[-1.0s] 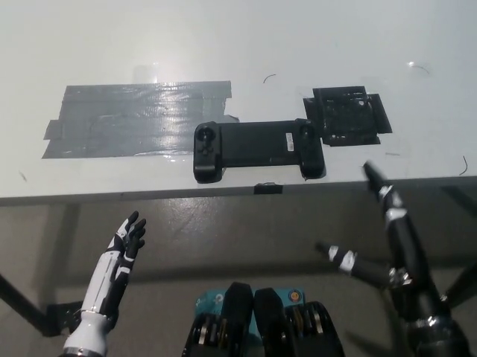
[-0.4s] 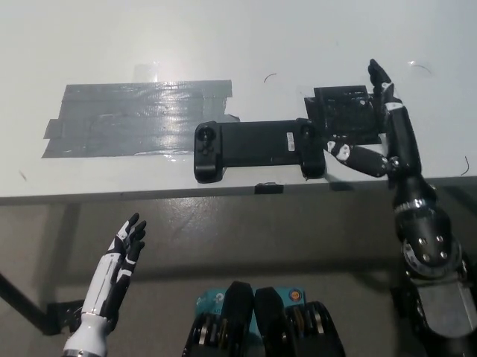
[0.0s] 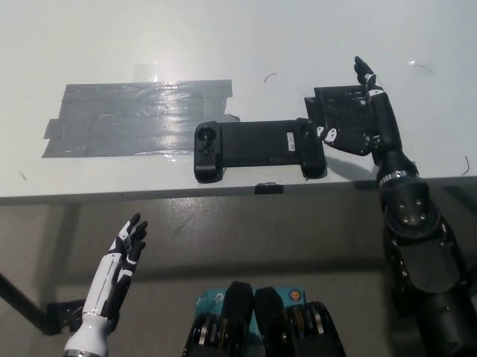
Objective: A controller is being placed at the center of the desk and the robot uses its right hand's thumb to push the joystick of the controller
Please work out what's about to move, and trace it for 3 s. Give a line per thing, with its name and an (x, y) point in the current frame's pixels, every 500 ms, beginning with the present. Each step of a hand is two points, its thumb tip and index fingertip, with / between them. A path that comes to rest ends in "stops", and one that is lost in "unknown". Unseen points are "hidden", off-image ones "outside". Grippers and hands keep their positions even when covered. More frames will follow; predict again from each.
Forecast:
left robot hand: (143, 242)/(139, 213) (145, 237)/(140, 209) (146, 234)/(142, 205) (147, 228)/(143, 200) stops
right robot hand: (309, 129)/(357, 57) (305, 129)/(352, 64) (304, 132)/(353, 74) (316, 107)/(358, 63) (353, 84)/(367, 52) (329, 71)/(385, 10) (320, 193)/(385, 123)

